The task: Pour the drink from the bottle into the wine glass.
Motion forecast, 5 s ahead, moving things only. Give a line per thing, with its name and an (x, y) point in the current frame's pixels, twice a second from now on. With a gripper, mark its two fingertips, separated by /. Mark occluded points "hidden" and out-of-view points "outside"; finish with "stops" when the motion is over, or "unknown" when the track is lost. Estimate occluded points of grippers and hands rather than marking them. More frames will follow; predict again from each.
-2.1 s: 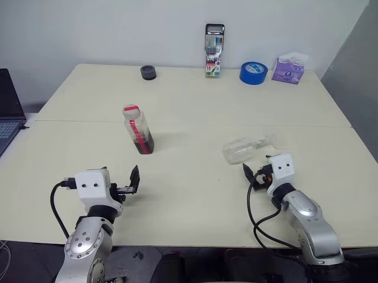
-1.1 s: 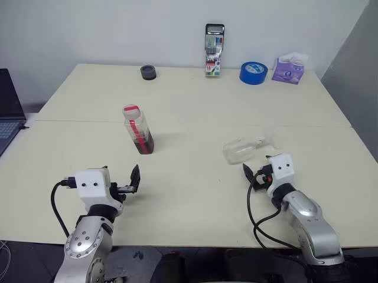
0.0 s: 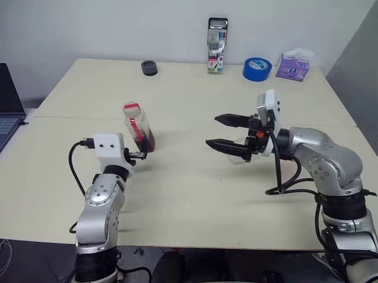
clear drink bottle with red stripe: (139, 130) (139, 130) (139, 130) (142, 129) (173, 132) (194, 136) (197, 138) (194, 139) (192, 142) stops
white bottle cap with red stripe: (131, 110) (131, 110) (131, 110) (134, 109) (168, 108) (190, 110) (195, 113) (191, 113) (189, 115) stops
left gripper: (116, 136)/(146, 135) (119, 127)/(148, 126) (124, 118)/(152, 117) (129, 117)/(149, 115) (166, 116)/(183, 123) (192, 117)/(205, 130) (198, 120)/(211, 133) (197, 120)/(210, 134) (198, 123)/(209, 139) stops
right gripper: (206, 141)/(214, 119) (204, 138)/(214, 116) (203, 137)/(214, 115) (199, 133)/(212, 111) (184, 119)/(199, 98) (179, 114)/(193, 96) (181, 114)/(190, 102) (177, 115)/(182, 102) (174, 122)/(180, 104) (174, 126)/(183, 104) (174, 130)/(187, 103)

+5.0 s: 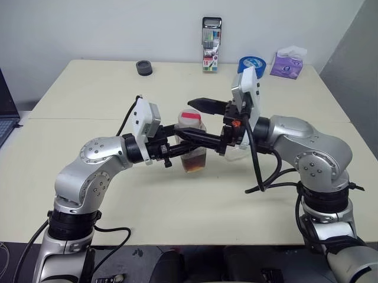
clear drink bottle with red stripe: (192, 143) (192, 144) (193, 147) (196, 147) (192, 142) (193, 141) (196, 145) (200, 154) (198, 151) (197, 148) (196, 145)
white bottle cap with red stripe: (190, 118) (189, 119) (191, 121) (194, 121) (189, 117) (190, 116) (193, 120) (198, 130) (197, 126) (196, 123) (194, 120)
left gripper: (197, 124)/(207, 140) (198, 126)/(207, 142) (200, 128)/(209, 145) (202, 129)/(211, 146) (196, 123)/(207, 139) (197, 122)/(208, 138) (202, 127)/(212, 145) (207, 136)/(216, 154) (205, 133)/(214, 150) (204, 129)/(213, 147) (202, 127)/(212, 144)
right gripper: (174, 130)/(187, 103) (176, 130)/(181, 108) (182, 133)/(178, 111) (190, 139)/(189, 108) (182, 130)/(192, 104) (180, 125)/(188, 107) (190, 133)/(190, 110) (216, 150)/(205, 119) (208, 142)/(204, 111) (200, 135)/(202, 103) (192, 128)/(199, 97)

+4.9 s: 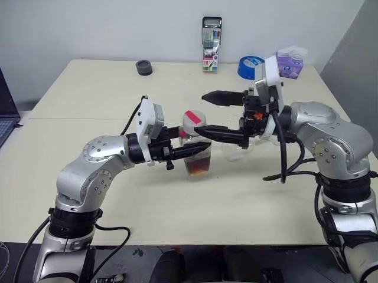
clear drink bottle with red stripe: (196, 145) (196, 145) (197, 144) (196, 143) (197, 144) (197, 144) (198, 144) (198, 145) (199, 146) (197, 147) (157, 129)
white bottle cap with red stripe: (194, 120) (195, 119) (195, 119) (194, 118) (194, 119) (197, 116) (213, 104) (245, 117) (264, 148) (280, 173) (280, 173)
left gripper: (202, 127)/(211, 144) (202, 126)/(212, 143) (202, 126)/(213, 143) (202, 125)/(212, 142) (203, 126)/(213, 143) (203, 126)/(213, 143) (203, 126)/(213, 143) (204, 127)/(214, 144) (205, 128)/(215, 145) (203, 129)/(213, 146) (152, 117)/(168, 122)
right gripper: (194, 129)/(201, 97) (184, 127)/(192, 97) (183, 128)/(191, 97) (189, 130)/(196, 99) (180, 132)/(186, 102) (184, 120)/(189, 103) (200, 107)/(205, 92) (231, 115)/(243, 105) (247, 141)/(266, 133) (258, 154)/(281, 145) (227, 142)/(242, 124)

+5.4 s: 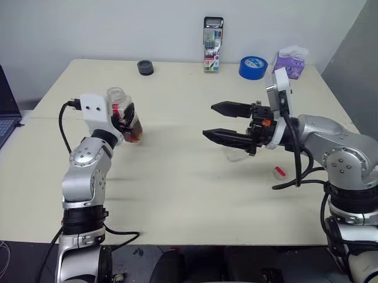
clear drink bottle with red stripe: (125, 116) (120, 125) stops
clear wine glass: (250, 147) (250, 147) (250, 147) (250, 147) (250, 147) (250, 147) (247, 145) (239, 139) (200, 112) (185, 115) (195, 121)
left gripper: (112, 107)/(133, 103) (106, 115)/(126, 112) (102, 124)/(131, 123) (125, 137)/(151, 143) (158, 147)/(180, 162) (185, 154)/(203, 176) (182, 159)/(201, 181) (178, 166)/(197, 188) (153, 176)/(179, 191) (143, 180)/(171, 192) (145, 179)/(173, 191)
right gripper: (203, 133)/(211, 107) (197, 129)/(206, 104) (196, 127)/(206, 103) (212, 131)/(221, 107) (240, 138)/(245, 115) (259, 145)/(260, 123) (251, 142)/(252, 127) (239, 137)/(240, 127) (195, 121)/(201, 115) (181, 125)/(189, 120) (189, 130)/(196, 126)

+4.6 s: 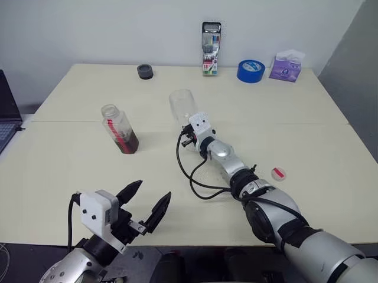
clear wine glass: (186, 119) (197, 122) stops
left gripper: (142, 180)/(171, 192) (145, 179)/(173, 191) (138, 169)/(167, 180) (137, 170)/(166, 180) (133, 170)/(162, 179) (118, 165)/(147, 169) (104, 150)/(133, 150) (105, 140)/(133, 142) (108, 133)/(136, 135) (111, 127)/(133, 127) (109, 121)/(129, 122)
right gripper: (182, 128)/(190, 124) (190, 130)/(198, 127) (188, 130)/(198, 127) (184, 136)/(202, 128) (189, 143)/(212, 132) (213, 150)/(228, 133) (209, 165)/(214, 137) (207, 169)/(212, 140) (201, 173)/(208, 143) (201, 165)/(210, 137) (209, 147)/(222, 122)

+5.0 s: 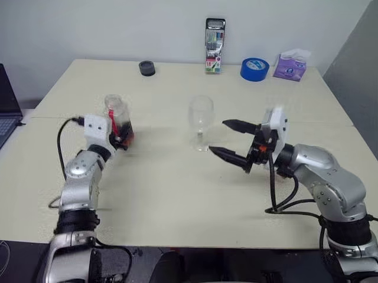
clear drink bottle with red stripe: (119, 121) (149, 88) (159, 82) (167, 86) (172, 83) (170, 78) (171, 76) (171, 73) (170, 72) (176, 71) (152, 57)
left gripper: (109, 121)/(129, 122) (142, 86)/(159, 96) (154, 75)/(167, 90) (167, 76)/(174, 94) (174, 72)/(172, 91) (173, 68)/(168, 87) (174, 65)/(167, 84) (175, 61)/(166, 79) (174, 60)/(164, 78) (178, 60)/(174, 79) (142, 60)/(163, 67)
right gripper: (209, 147)/(222, 122) (225, 124)/(240, 102) (224, 131)/(240, 110) (222, 133)/(239, 111) (220, 133)/(236, 112) (218, 133)/(234, 112) (217, 132)/(234, 112) (216, 133)/(233, 112) (216, 133)/(232, 113) (214, 135)/(230, 114) (211, 142)/(226, 117)

